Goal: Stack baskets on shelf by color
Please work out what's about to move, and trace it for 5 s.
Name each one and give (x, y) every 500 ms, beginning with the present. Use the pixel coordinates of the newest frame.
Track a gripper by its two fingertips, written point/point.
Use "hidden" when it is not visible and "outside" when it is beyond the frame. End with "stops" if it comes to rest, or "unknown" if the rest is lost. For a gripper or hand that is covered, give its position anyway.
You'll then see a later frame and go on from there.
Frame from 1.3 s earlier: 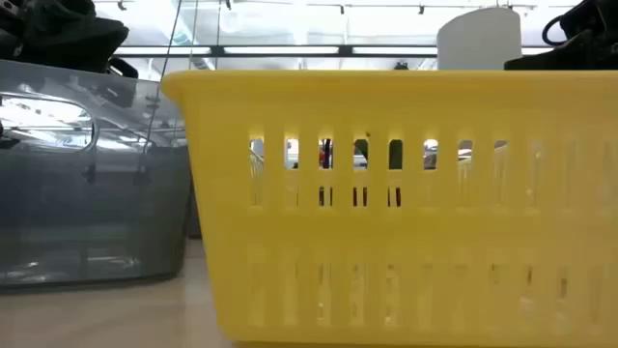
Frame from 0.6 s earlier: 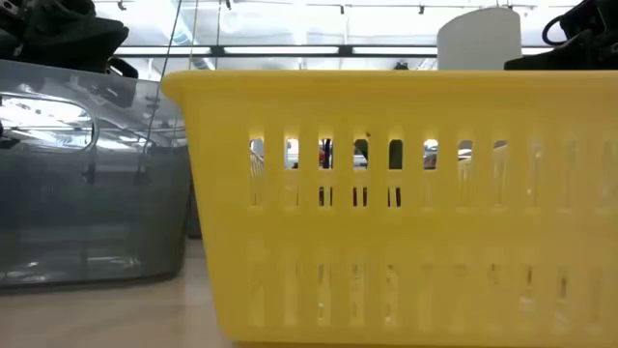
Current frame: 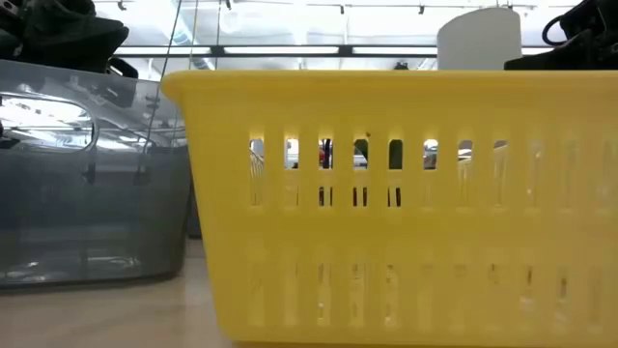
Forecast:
robot's right gripper: (502, 68)/(501, 69) (502, 69)/(501, 69) (494, 60)/(493, 60) (485, 38)/(485, 39) (487, 36)/(486, 38) (484, 54)/(483, 55) (470, 113)/(469, 114) (471, 161)/(475, 164) (455, 185)/(461, 186) (461, 208)/(466, 206) (475, 213)/(476, 213)

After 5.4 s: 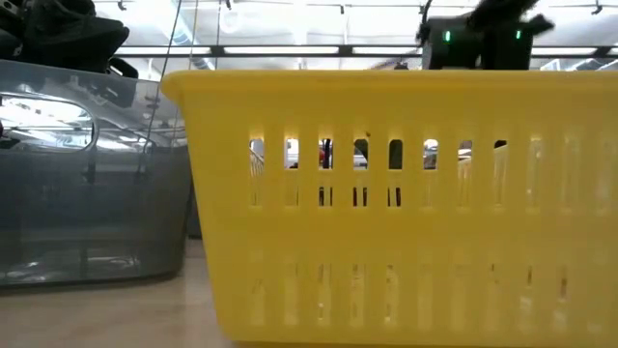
yellow slotted basket: hidden hidden hidden (529, 44) (544, 69) (556, 93) (560, 108) hidden hidden hidden hidden
robot's right gripper: (487, 182)/(488, 182) (443, 88)/(443, 89) (440, 1)/(440, 2) outside (579, 30)/(577, 32) (603, 82)/(581, 95) (606, 108)/(579, 121) (614, 115)/(591, 124) outside/(486, 10) (537, 155)/(530, 156) outside/(413, 7)

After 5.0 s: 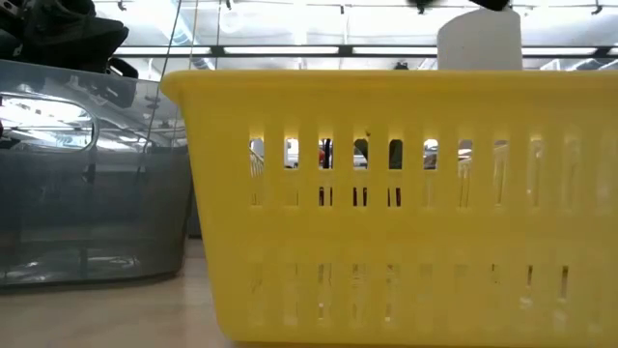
yellow slotted basket: (417, 205) (417, 205) (419, 181) (422, 141) (425, 102) (517, 34) (550, 72) (555, 134) (558, 184) (557, 179) (555, 173)
yellow slotted basket: hidden hidden hidden hidden (552, 199) (552, 199) (552, 199) (555, 199) (558, 199) (557, 194) (555, 186)
yellow slotted basket: hidden hidden hidden hidden (552, 213) (552, 213) (552, 213) (555, 213) (558, 214) (557, 207) (555, 199)
robot's right gripper: outside/(413, 7) outside (370, 65)/(356, 111) (424, 254)/(407, 239) (451, 102)/(449, 104) outside outside (616, 140)/(597, 139) (576, 55)/(545, 71) outside/(577, 217) (615, 258)/(593, 249)

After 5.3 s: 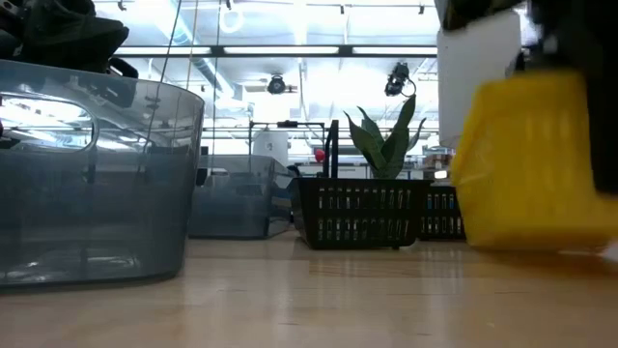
yellow slotted basket: (548, 147) (472, 51) (323, 37) (288, 66) (281, 100) (291, 133) (295, 152) (299, 162) (302, 172) stops
yellow slotted basket: (548, 161) (471, 64) (321, 46) (286, 73) (280, 105) (289, 137) (295, 156) (298, 165) (302, 175) stops
yellow slotted basket: (548, 176) (471, 77) (319, 55) (284, 79) (278, 109) (288, 141) (293, 160) (297, 169) (302, 179) stops
robot's right gripper: outside outside (286, 57)/(286, 58) (263, 99)/(263, 99) (269, 111)/(269, 111) (272, 140)/(272, 140) (280, 163)/(280, 163) (282, 167)/(283, 166) (268, 147)/(271, 145) (299, 132)/(297, 131) (387, 127)/(379, 128)

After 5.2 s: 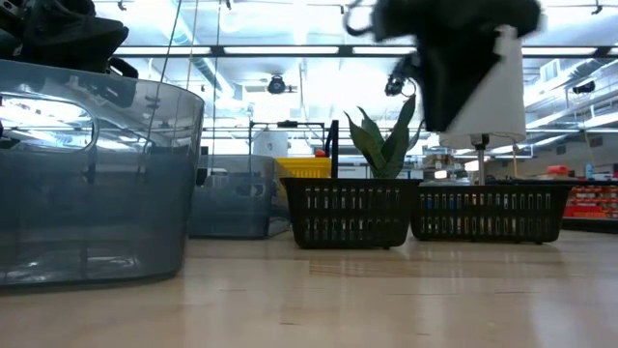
black slotted basket: (489, 213) (489, 213) (487, 212) (494, 183) (546, 43) hidden hidden hidden hidden (592, 191) (561, 172)
black slotted basket: hidden hidden hidden hidden hidden hidden hidden hidden hidden (594, 209) (564, 197)
robot's right gripper: (441, 133)/(428, 134) (578, 166)/(528, 162) (579, 216)/(535, 208) (558, 205)/(555, 204) outside outside outside outside outside outside outside

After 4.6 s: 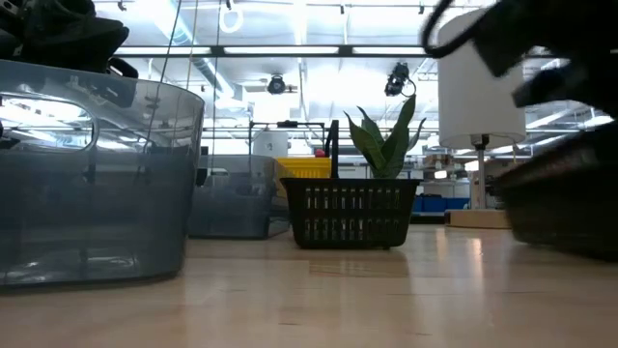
black slotted basket: (576, 189) (558, 168) (561, 188) (568, 207) stops
black slotted basket: (351, 213) (351, 213) (351, 213) (351, 213) (351, 213) (351, 213) (351, 213) (357, 199) (455, 114) (537, 93) (566, 154)
black slotted basket: (577, 208) (561, 195) (562, 205) (568, 215) stops
robot's right gripper: outside outside (583, 110)/(540, 117) (523, 101)/(489, 116) (364, 105)/(359, 114) (314, 160)/(314, 161) (333, 196)/(331, 193) (343, 187)/(343, 186) (425, 77)/(424, 77) (531, 61)/(530, 62) (560, 126)/(559, 126)

